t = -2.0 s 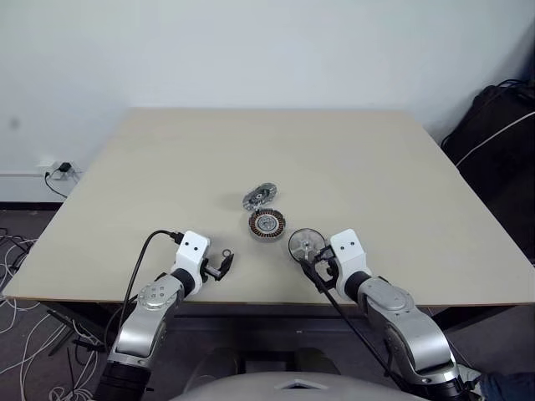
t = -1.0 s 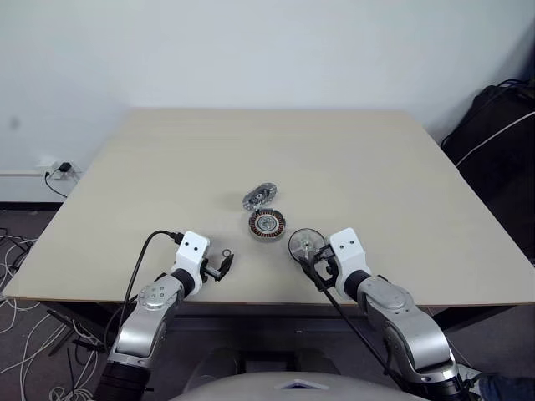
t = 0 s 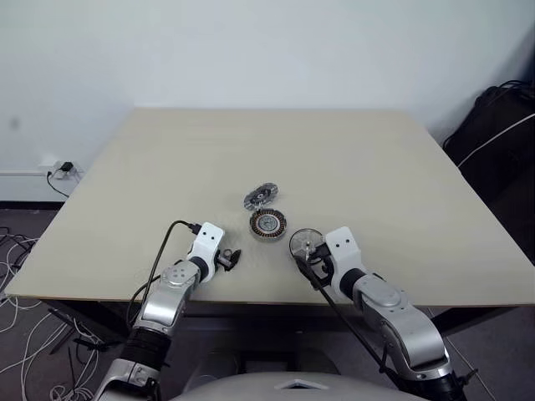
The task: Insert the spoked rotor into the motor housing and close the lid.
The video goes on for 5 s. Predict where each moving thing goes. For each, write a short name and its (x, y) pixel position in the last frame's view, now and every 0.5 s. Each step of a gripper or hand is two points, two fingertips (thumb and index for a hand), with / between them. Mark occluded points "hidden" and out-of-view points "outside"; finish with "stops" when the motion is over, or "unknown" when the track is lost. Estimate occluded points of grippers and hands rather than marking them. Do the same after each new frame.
small metal ring: (227, 253) hidden hidden hidden hidden hidden (264, 223) hidden hidden hidden hidden
left gripper: (241, 250)/(215, 245) (229, 256)/(224, 253) (260, 215)/(256, 212) (265, 217)/(261, 214) (270, 219)/(265, 216) (270, 221)/(264, 217) (245, 244)/(238, 241) (240, 255)/(233, 252) stops
right gripper: (295, 256)/(321, 243) (297, 257)/(322, 244) (291, 255)/(316, 242) (291, 253)/(316, 241) (292, 252)/(316, 240) (291, 248)/(313, 236) (271, 224)/(281, 214) (252, 221)/(262, 214) (250, 221)/(260, 215) (249, 220)/(258, 215) (251, 214)/(259, 210)

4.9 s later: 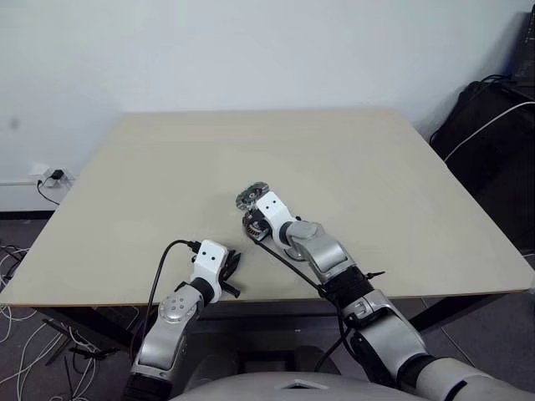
spoked rotor: (300, 244) (299, 244) (299, 243) (299, 243) (299, 243) (299, 241) (297, 219) (275, 214) (255, 214) (253, 215) (257, 216)
right gripper: (251, 216)/(258, 211) (260, 213)/(268, 209) (292, 228)/(298, 230) (309, 239)/(313, 246) (298, 237)/(304, 249) (305, 248)/(307, 252) (303, 227)/(305, 231) (282, 222)/(284, 226) (260, 219)/(262, 225) (257, 219)/(261, 225) (264, 221)/(267, 226)

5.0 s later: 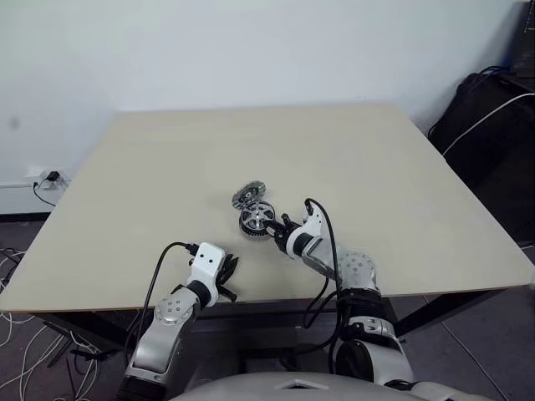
spoked rotor: (257, 216) (257, 220) (257, 221) (257, 221) (257, 221) (257, 221) (258, 221) (258, 221) (267, 225) (278, 229) (284, 249)
round motor housing: (257, 224) (257, 224) (257, 224) (257, 224) (257, 224) (257, 224) (259, 224) (258, 224) (267, 227) (278, 231) (284, 252)
gray motor lid: (249, 195) (249, 195) (248, 195) (249, 195) (249, 195) (250, 195) (250, 195) (250, 195) (265, 199) (283, 203) (295, 219)
left gripper: (238, 256)/(232, 254) (239, 256)/(233, 254) (241, 255)/(235, 252) (244, 253)/(238, 249) (245, 253)/(238, 250) (248, 251)/(241, 248) (248, 254)/(241, 251) (245, 254)/(239, 251) (246, 254)/(239, 250) (247, 253)/(240, 250) (251, 254)/(246, 251)
right gripper: (264, 221)/(267, 226) (269, 211)/(277, 221) (268, 210)/(277, 211) (253, 210)/(261, 202) (248, 211)/(257, 200) (252, 231)/(263, 209) (257, 239)/(263, 210) (257, 238)/(262, 210) (265, 241)/(271, 213) (275, 246)/(283, 217) (273, 262)/(293, 238)

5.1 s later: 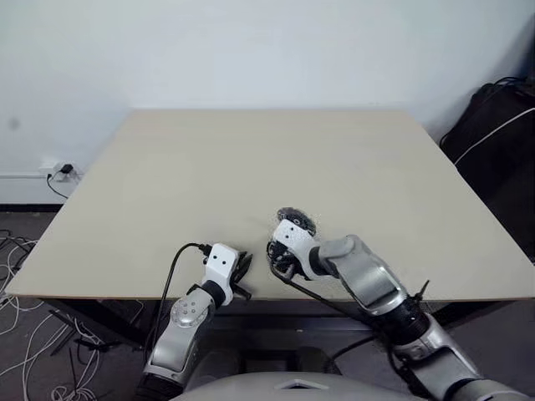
spoked rotor: (284, 252) (274, 242) (270, 246) (272, 246) (273, 246) (275, 246) (275, 246) hidden hidden hidden (275, 246)
round motor housing: (284, 255) (274, 245) (270, 249) (272, 248) stops
gray motor lid: (297, 222) (293, 217) hidden hidden (296, 231) (299, 231) (297, 231) (275, 242) (276, 244) (281, 239) (288, 233)
left gripper: (252, 254)/(247, 251) (251, 257)/(246, 255) (251, 254)/(245, 251) (252, 254)/(247, 251) (249, 248)/(243, 245) (248, 243)/(242, 241) (247, 248)/(242, 246) (245, 251)/(239, 247) (245, 251)/(238, 247) (246, 248)/(240, 245) (247, 246)/(241, 243)
right gripper: (273, 265)/(295, 241) (255, 247)/(290, 237) (250, 240)/(285, 229) (227, 196)/(252, 181) (303, 153)/(326, 146) (322, 243)/(342, 233) (298, 228)/(313, 224) (275, 240)/(288, 229) (267, 246)/(285, 235) (263, 202)/(269, 199) (267, 198)/(272, 196)
human hand: outside outside outside outside outside outside outside outside (372, 231)/(369, 220) (283, 229)/(265, 224) (328, 234)/(318, 227)

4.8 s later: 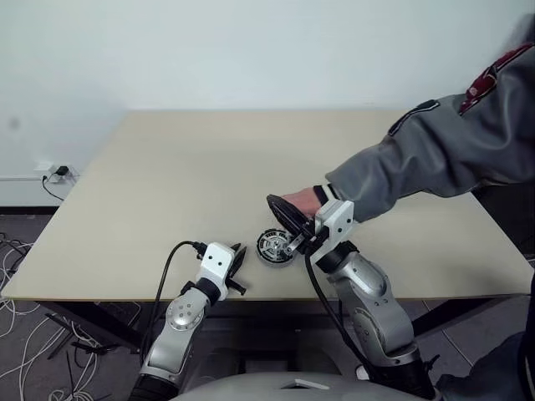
gray motor lid: (290, 231) (284, 235) (289, 233) (288, 233) (277, 244) stops
right gripper: (267, 198)/(272, 195) (267, 199)/(273, 196) (307, 211)/(313, 208) (303, 234)/(310, 227) (284, 238)/(291, 231) (279, 242)/(287, 235) (267, 246)/(286, 226) (261, 249)/(281, 224) (263, 248)/(281, 228) stops
human hand: (292, 226)/(283, 220) (383, 246)/(372, 237) outside outside outside outside outside outside outside outside outside

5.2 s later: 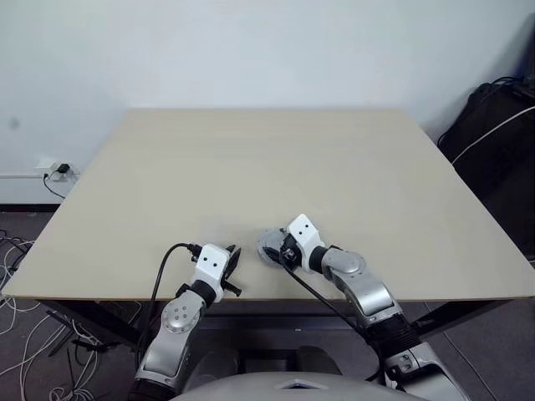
round motor housing: (276, 248) (276, 248) (276, 248) (276, 248) (277, 249) (279, 249) (280, 250) (283, 250) stops
gray motor lid: (276, 246) (276, 246) (275, 246) (276, 246) (277, 247) (279, 247) (280, 248) (283, 248) stops
left gripper: (242, 247)/(235, 245) (242, 247)/(235, 245) (242, 247)/(236, 245) (244, 243)/(239, 240) (251, 232)/(246, 230) (264, 228)/(259, 226) (272, 236)/(267, 232) (274, 238)/(269, 235) (275, 240)/(271, 237) stops
right gripper: (262, 247)/(280, 229) (262, 247)/(280, 228) (261, 247)/(279, 228) (262, 248)/(280, 228) (264, 248)/(282, 229) (264, 249)/(282, 230) (266, 249)/(284, 230) (276, 258)/(297, 239) (293, 264)/(310, 251) (297, 248)/(303, 255) (289, 244)/(299, 254)

